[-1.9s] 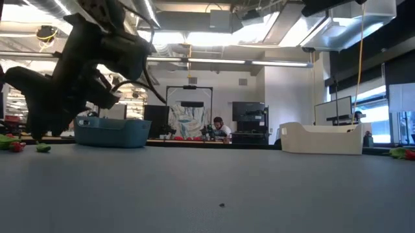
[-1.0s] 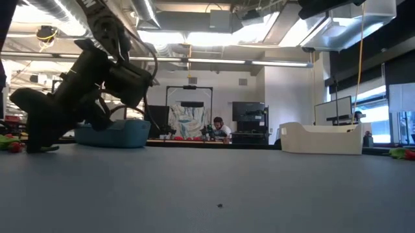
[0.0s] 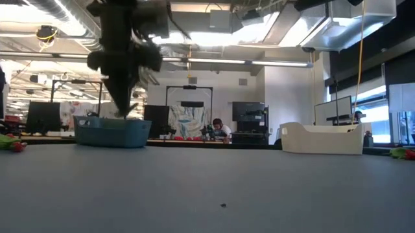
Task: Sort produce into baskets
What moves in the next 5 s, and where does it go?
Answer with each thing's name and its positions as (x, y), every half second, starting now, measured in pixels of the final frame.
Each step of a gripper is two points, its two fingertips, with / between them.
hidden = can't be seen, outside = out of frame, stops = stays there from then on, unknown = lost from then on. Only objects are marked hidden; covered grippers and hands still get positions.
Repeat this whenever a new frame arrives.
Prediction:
small green chili pepper: (126, 111) (126, 96) (118, 102) (114, 106) (115, 107) (123, 104) (154, 88) (185, 62) hidden hidden hidden
robot's left gripper: (125, 115)/(124, 115) (126, 100)/(127, 100) (117, 105)/(118, 105) (115, 110)/(116, 110) (116, 110)/(117, 110) (118, 110)/(119, 110) (160, 89)/(161, 89) (191, 64)/(192, 62) (214, 6)/(214, 3) outside outside
robot's right gripper: outside/(298, 10) outside/(291, 16) (288, 5)/(291, 21) (289, 5)/(291, 22) (289, 6)/(291, 22) (289, 6)/(291, 22) (289, 6)/(291, 22) (288, 6)/(290, 21) (267, 17)/(272, 25) outside outside

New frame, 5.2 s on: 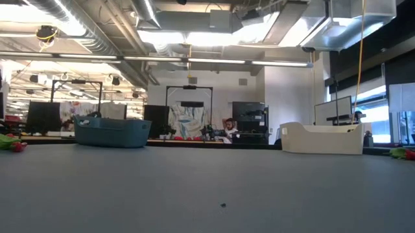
small green chili pepper: hidden hidden hidden hidden (304, 64) (304, 98) hidden hidden hidden hidden hidden
robot's left gripper: outside outside outside (217, 30)/(213, 17) (223, 68)/(221, 59) (220, 74)/(219, 65) (221, 74)/(220, 65) (221, 73)/(219, 64) (198, 89)/(195, 81) (84, 116)/(70, 115) (37, 130)/(15, 130)
robot's right gripper: outside outside outside (286, 21)/(286, 22) (298, 52)/(298, 52) (296, 84)/(297, 84) (300, 118)/(301, 117) (286, 112)/(293, 110) (255, 74)/(260, 78) (241, 62)/(246, 66) (240, 71)/(245, 75)

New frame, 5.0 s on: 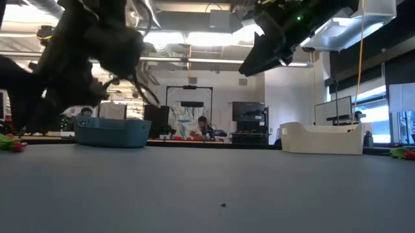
red chili pepper: (18, 147) (18, 147) (29, 138) (82, 96) (149, 55) (190, 43) (206, 37) (207, 36) (218, 48) (231, 62) (275, 81)
robot's left gripper: (37, 130)/(15, 130) (25, 146)/(1, 148) (31, 145)/(29, 145) (89, 92)/(87, 92) (161, 41)/(160, 39) (196, 23)/(196, 21) (209, 21)/(209, 18) (208, 24)/(208, 21) (188, 51)/(186, 42) (160, 102)/(160, 96) (164, 109)/(164, 102)
robot's right gripper: (240, 71)/(245, 75) (240, 72)/(245, 76) (240, 72)/(245, 75) (239, 71)/(244, 75) (229, 56)/(233, 63) (206, 31)/(206, 43) (201, 32)/(200, 43) (200, 39)/(200, 41) (200, 40)/(200, 42) (219, 68)/(219, 69) (284, 88)/(284, 88)

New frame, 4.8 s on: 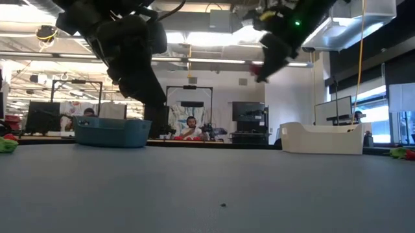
red chili pepper: (257, 71) (300, 96) (308, 113) hidden hidden hidden hidden hidden hidden hidden hidden
red chili pepper: (411, 155) (411, 155) (411, 155) (411, 155) (411, 155) (411, 155) hidden (412, 155) (400, 144) (354, 127) (329, 123)
robot's left gripper: (163, 110)/(164, 103) (164, 109)/(165, 102) (165, 109)/(167, 103) (165, 109)/(167, 103) (170, 105)/(172, 98) stops
robot's right gripper: (256, 81)/(257, 81) (302, 102)/(303, 102) (309, 118)/(310, 118) (321, 124)/(326, 123) (350, 123)/(354, 120) (384, 132)/(387, 129) outside outside (402, 146)/(401, 145) (353, 127)/(352, 126) (322, 123)/(323, 121)

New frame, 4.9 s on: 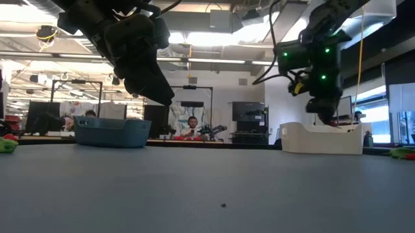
robot's right gripper: (326, 123)/(327, 122) (319, 125)/(323, 120) (337, 124)/(340, 118) (362, 119)/(358, 115) (406, 139)/(401, 135) (412, 155)/(407, 151) outside outside (402, 149)/(402, 149) (407, 145)/(401, 137) (399, 149)/(396, 141)

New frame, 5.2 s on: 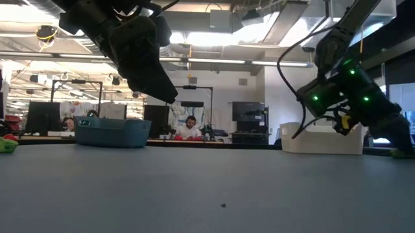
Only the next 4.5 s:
bumpy green gourd: (403, 153) (400, 154) (360, 148) (293, 129) (243, 98) (216, 69) (207, 49) (205, 47) (193, 59) (159, 81)
robot's left gripper: (174, 102)/(175, 97) (174, 102)/(175, 97) (175, 101)/(176, 96) (178, 97)/(180, 92) (185, 90)/(187, 81) (201, 65)/(202, 53) (205, 55)/(206, 42) (206, 46)/(206, 41) (198, 61)/(197, 58) (163, 84)/(163, 82)
robot's right gripper: (412, 154)/(408, 147) (409, 154)/(408, 153) (379, 152)/(379, 152) (300, 138)/(300, 138) (235, 98)/(235, 98) (216, 74)/(216, 74) (209, 59)/(209, 59) (206, 53)/(206, 53) (216, 60)/(216, 72) (236, 101)/(238, 107)

